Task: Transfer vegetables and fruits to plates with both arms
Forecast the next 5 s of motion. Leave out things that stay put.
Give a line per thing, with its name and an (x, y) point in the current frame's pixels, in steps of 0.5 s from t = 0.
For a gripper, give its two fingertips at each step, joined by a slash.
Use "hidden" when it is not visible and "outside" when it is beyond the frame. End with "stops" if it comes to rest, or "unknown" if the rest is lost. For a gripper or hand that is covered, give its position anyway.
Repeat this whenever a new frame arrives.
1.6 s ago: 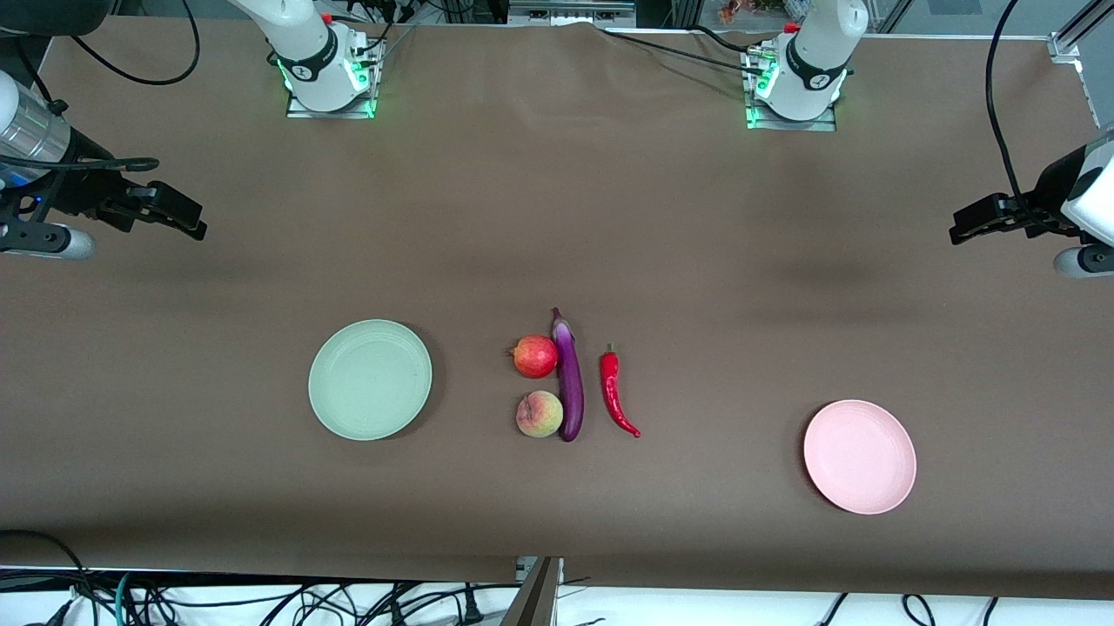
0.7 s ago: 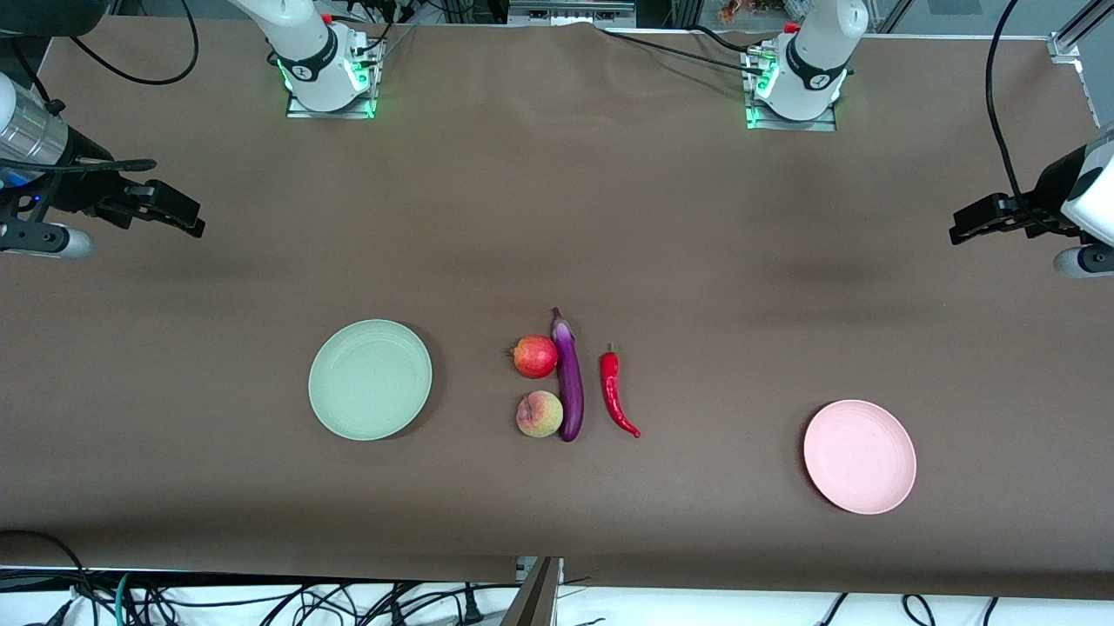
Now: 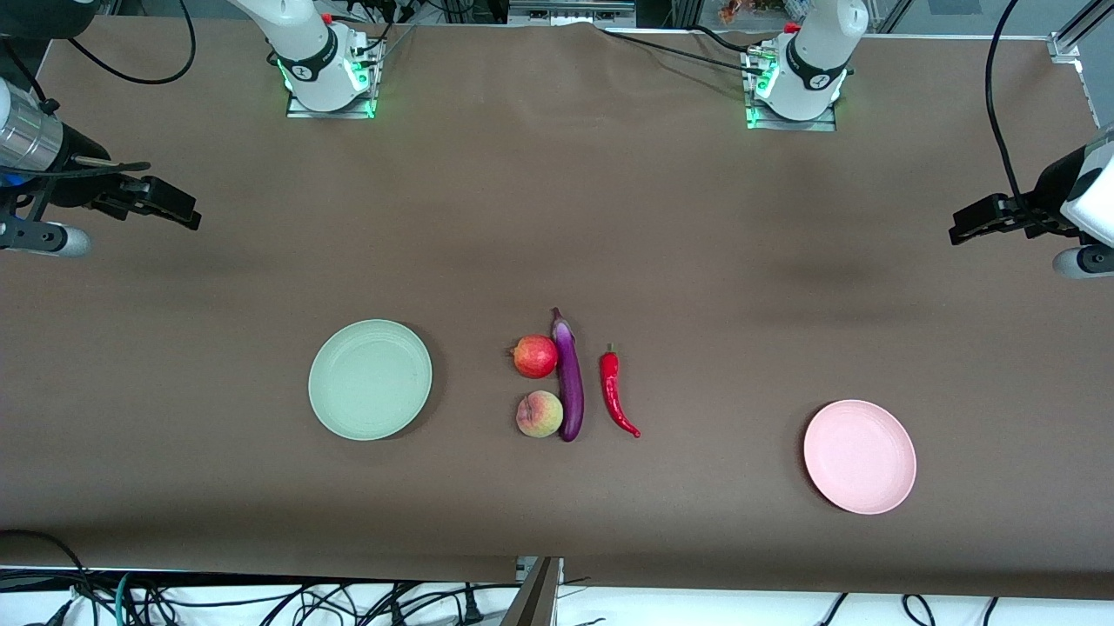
robot's left gripper: (953, 237)/(1022, 231) (953, 238)/(1022, 231) (953, 238)/(1022, 231) (952, 240)/(1020, 233) (948, 243)/(1016, 236) (938, 253)/(1003, 246) (874, 287)/(933, 285) (749, 357)/(803, 349) (644, 383)/(690, 374) (604, 377)/(648, 369) (587, 377)/(629, 372)

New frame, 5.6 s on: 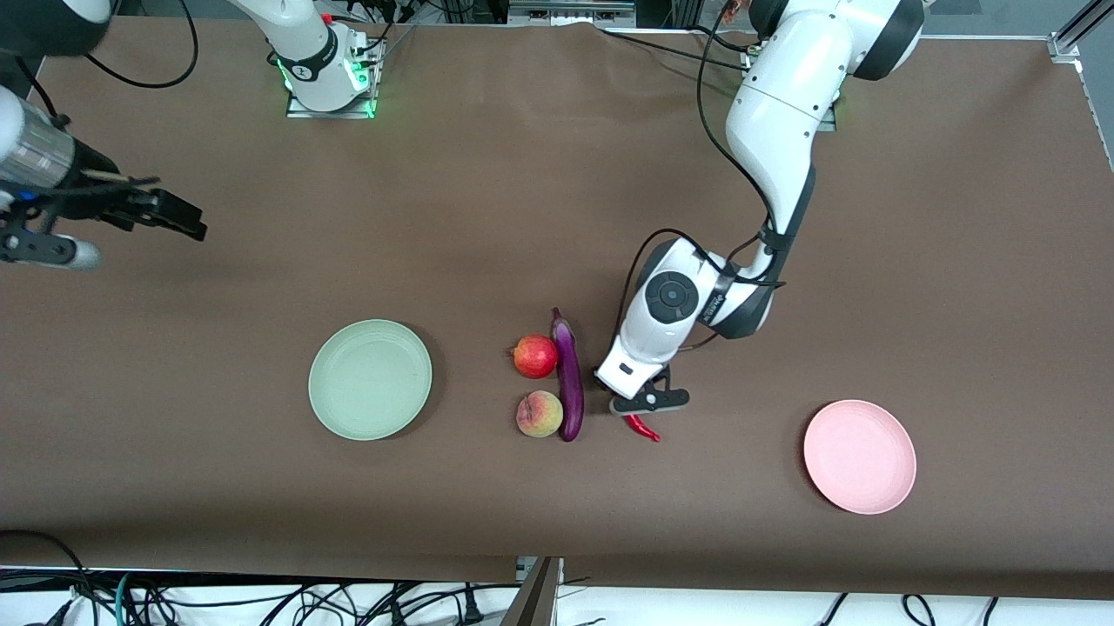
red chili pepper: (632, 400) (720, 447) (817, 472) (849, 467) (839, 458) stops
red pomegranate: (534, 356) (534, 356) (534, 356) (534, 356) (534, 356) (534, 357) (532, 359) (524, 364) (480, 369) (391, 376) (337, 381)
robot's left gripper: (611, 389)/(624, 387) (701, 432)/(716, 432) (804, 448)/(820, 451) (835, 443)/(850, 446) (822, 439)/(849, 444) (794, 441)/(844, 450) (716, 430)/(764, 433) (663, 412)/(710, 412) (619, 390)/(666, 388) (596, 378)/(642, 375) (571, 367)/(617, 363)
robot's right gripper: (134, 225)/(199, 234) (205, 262)/(264, 268) (328, 302)/(378, 315) (460, 334)/(503, 354) (518, 332)/(559, 349) (514, 338)/(555, 354) (514, 344)/(553, 360) (510, 353)/(545, 367) (472, 351)/(510, 365) (365, 363)/(406, 373) (309, 371)/(354, 382)

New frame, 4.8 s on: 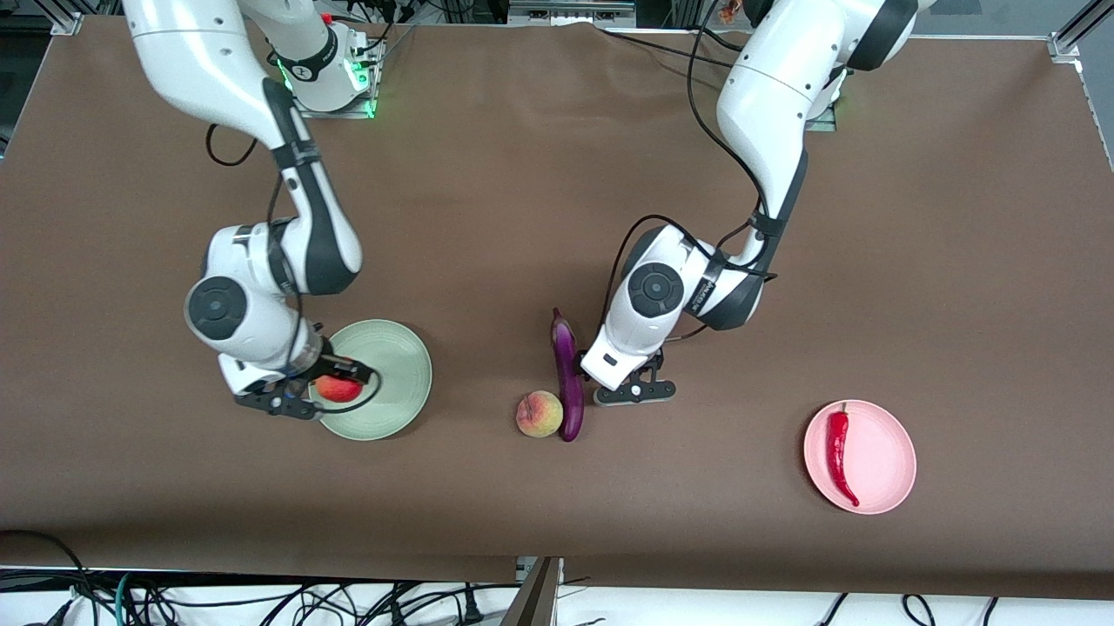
purple eggplant: (569, 376) (579, 381) (589, 386) (635, 401) (742, 432) (841, 456) (872, 451) stops
yellow-pink peach: (540, 414) (542, 413) (545, 413) (547, 412) (548, 412) (548, 412) (548, 412) (548, 412) (550, 413) (514, 411) (401, 390)
robot's left gripper: (586, 375)/(632, 371) (555, 362)/(600, 357) (561, 367)/(587, 364) (610, 405)/(628, 402) (756, 443)/(776, 443) (827, 444)/(847, 446) (864, 442)/(884, 444) (858, 437)/(882, 439) (842, 440)/(891, 444) (822, 427)/(873, 431) (873, 409)/(933, 414)
robot's right gripper: (319, 370)/(360, 380) (322, 369)/(367, 381) (375, 362)/(416, 382) (441, 387)/(478, 410) (496, 402)/(528, 428) (520, 392)/(548, 419) (524, 397)/(553, 424) (523, 404)/(551, 429) (532, 410)/(555, 430) (507, 411)/(534, 432) (367, 393)/(400, 411)

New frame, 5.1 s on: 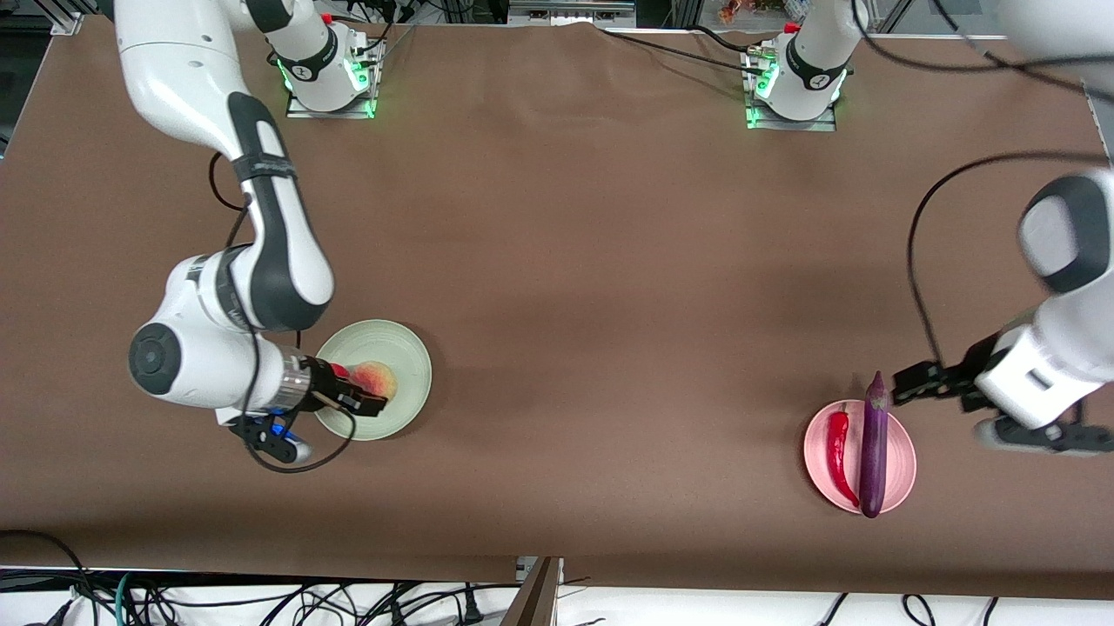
yellow-pink peach: (371, 384) (389, 384) (395, 392) (397, 386) stops
robot's left gripper: (895, 398)/(958, 404) (967, 295)/(1040, 299) (956, 228)/(1024, 228) (944, 234)/(1010, 234) (946, 240)/(1014, 240) stops
robot's right gripper: (350, 386)/(382, 403) (346, 373)/(383, 392) (304, 377)/(342, 398) (200, 310)/(252, 327) (115, 238)/(176, 248) (96, 234)/(161, 241) (81, 229)/(149, 235) (79, 231)/(150, 233) stops

